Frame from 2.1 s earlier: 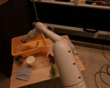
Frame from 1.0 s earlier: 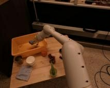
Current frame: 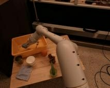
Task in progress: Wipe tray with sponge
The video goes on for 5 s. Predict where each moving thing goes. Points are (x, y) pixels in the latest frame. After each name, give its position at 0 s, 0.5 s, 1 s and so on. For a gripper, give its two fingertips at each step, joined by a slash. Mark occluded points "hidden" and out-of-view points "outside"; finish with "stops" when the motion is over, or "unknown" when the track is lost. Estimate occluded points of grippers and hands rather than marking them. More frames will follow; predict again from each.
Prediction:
blue sponge: (25, 46) (28, 47) (31, 44) (27, 42) (24, 45) (28, 48) (32, 45) (31, 42) (28, 43) (27, 47) (30, 46)
robot's right gripper: (27, 46)/(25, 45) (30, 47)/(29, 46) (32, 44)/(31, 43) (28, 42)/(27, 41) (26, 45)/(25, 44) (30, 48)/(29, 47) (34, 45)/(33, 44) (31, 42)/(30, 41) (28, 43)/(27, 42) (28, 47)/(27, 46) (32, 47)/(31, 45)

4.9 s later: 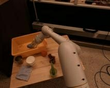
blue sponge: (30, 46) (31, 43) (28, 40) (22, 42) (21, 47) (27, 47) (35, 43) (30, 45) (26, 47) (27, 49) (34, 45)
robot's right gripper: (32, 47)/(31, 45) (32, 43)/(32, 42) (29, 40)/(28, 38) (24, 41)/(23, 40) (23, 48)/(21, 47) (29, 48)/(28, 46) (36, 43)/(35, 42) (33, 42)/(32, 40) (26, 46)/(25, 44) (29, 49)/(27, 48) (36, 46)/(35, 44)

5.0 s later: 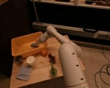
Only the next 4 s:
blue sponge: (34, 45) (32, 41) (26, 44) (28, 47) (33, 45) (31, 43) (28, 41) (24, 44) (26, 47)
robot's right gripper: (36, 46)/(35, 44) (34, 42)/(33, 41) (27, 44)/(26, 43) (30, 47)/(29, 46) (36, 46)/(35, 45) (34, 44)/(33, 43) (30, 42)/(29, 40) (25, 45)/(24, 43) (30, 47)/(29, 46)

